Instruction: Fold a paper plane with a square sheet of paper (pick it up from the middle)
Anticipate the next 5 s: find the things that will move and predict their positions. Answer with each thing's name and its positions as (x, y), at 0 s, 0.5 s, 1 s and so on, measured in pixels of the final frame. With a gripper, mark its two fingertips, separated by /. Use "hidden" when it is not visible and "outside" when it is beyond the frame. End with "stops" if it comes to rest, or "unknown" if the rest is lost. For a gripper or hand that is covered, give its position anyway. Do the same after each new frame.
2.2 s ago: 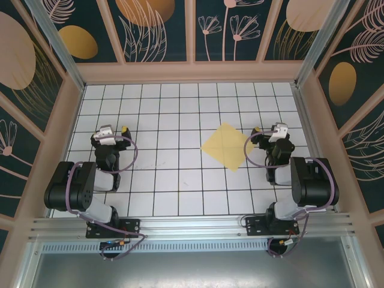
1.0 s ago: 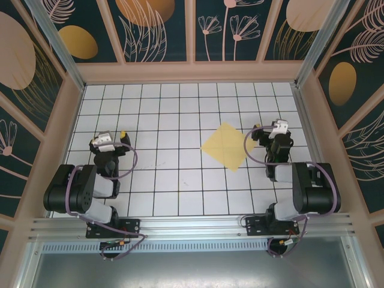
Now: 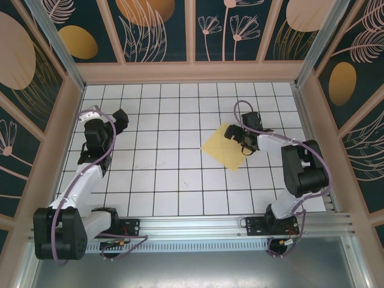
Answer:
yellow paper sheet: (229, 146) (220, 153) (208, 162) (207, 162) (207, 162) (207, 162) (208, 161) (208, 160) (204, 157) (192, 149) (195, 148)
robot's left gripper: (101, 122)/(119, 112) (105, 125)/(122, 115) (112, 124)/(128, 116) (112, 125)/(129, 116) (112, 126)/(129, 117) (112, 126)/(129, 117) (112, 127)/(129, 118) (112, 127)/(129, 118) (112, 127)/(129, 118) (119, 127)/(134, 119) (142, 135)/(152, 128)
robot's right gripper: (230, 134)/(247, 142) (221, 145)/(237, 155) (203, 149)/(224, 151) (201, 161)/(220, 155) (199, 163)/(218, 156) (202, 161)/(217, 156) (200, 158)/(219, 152) (196, 160)/(214, 153) (201, 157)/(210, 154) (185, 142)/(187, 143) (193, 142)/(197, 143)

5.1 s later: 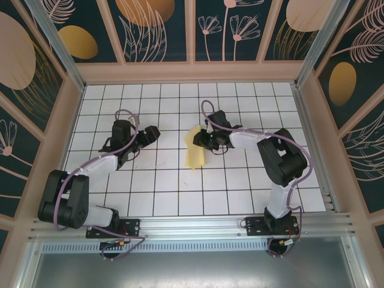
yellow paper sheet: (196, 148) (199, 148) (201, 149) stops
robot's left gripper: (148, 137)/(158, 131) (171, 142)/(175, 140) (181, 145)/(184, 143) (182, 144)/(185, 142) (185, 143)/(188, 142) (187, 144)/(190, 143) (187, 144)/(190, 143) (185, 144)/(189, 142) (189, 145)/(192, 143) (194, 146)/(196, 145) (196, 148)/(198, 147)
robot's right gripper: (194, 143)/(199, 144) (199, 144)/(205, 147) (201, 142)/(212, 145) (206, 142)/(216, 145) stops

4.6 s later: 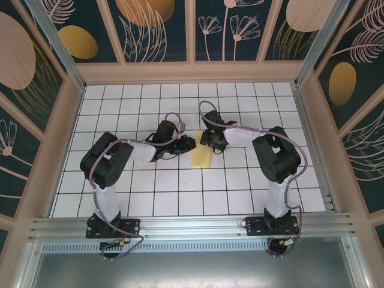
robot's right gripper: (206, 143)/(217, 146) (206, 143)/(217, 146) (206, 143)/(216, 146) (204, 139)/(216, 143) (204, 152)/(207, 153) (207, 154)/(208, 154) (207, 162)/(207, 162) (207, 161)/(208, 162) (210, 146)/(211, 146) (210, 137)/(210, 138) (212, 136)/(213, 136)

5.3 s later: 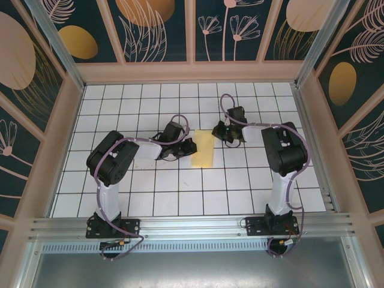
yellow paper sheet: (203, 149) (203, 149) (203, 149) (200, 149) (195, 152) (190, 155) stops
robot's left gripper: (195, 150)/(196, 150) (195, 150)/(196, 150) (195, 150)/(196, 150) (195, 150)/(195, 150) (188, 141)/(191, 140) (192, 138)/(194, 137) (196, 141)/(197, 140) stops
robot's right gripper: (214, 133)/(214, 134) (214, 130)/(215, 130) (215, 129)/(216, 130) (211, 146)/(211, 146) (201, 150)/(201, 150) (198, 149)/(199, 149) (199, 156)/(199, 156) (199, 156)/(199, 156) (199, 156)/(199, 156) (199, 167)/(200, 168) (200, 174)/(201, 174)

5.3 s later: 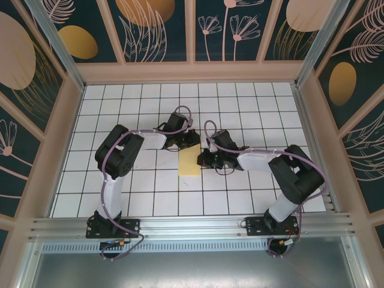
robot's left gripper: (198, 142)/(199, 141) (198, 142)/(199, 141) (198, 132)/(201, 131) (190, 151)/(191, 151) (193, 156)/(194, 156) (193, 160)/(194, 159) (192, 160)/(194, 160) (192, 159)/(194, 159) (192, 159)/(193, 159) (187, 158)/(191, 157) (162, 155)/(172, 150)
robot's right gripper: (198, 162)/(198, 162) (197, 171)/(198, 171) (209, 155)/(209, 155) (200, 145)/(200, 146) (197, 149)/(197, 149) (196, 148)/(196, 148) (194, 147)/(195, 147) (192, 142)/(192, 143) (191, 136)/(191, 136) (196, 128)/(198, 128) (183, 140)/(186, 140)

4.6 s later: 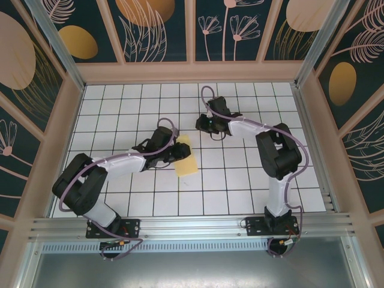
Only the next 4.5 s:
yellow paper sheet: (183, 155) (183, 155) (189, 150) (191, 148) (191, 148) (191, 148) (191, 147) (191, 147) stops
robot's left gripper: (185, 153)/(190, 152) (160, 156)/(170, 151) (161, 157)/(172, 151) (164, 156)/(175, 151) (171, 158)/(181, 152) (175, 161)/(185, 156) (179, 160)/(189, 155) (173, 157)/(185, 154) (177, 158)/(188, 156) (180, 154)/(191, 151)
robot's right gripper: (197, 126)/(199, 126) (181, 141)/(184, 141) (195, 134)/(199, 135) (193, 134)/(201, 135) stops

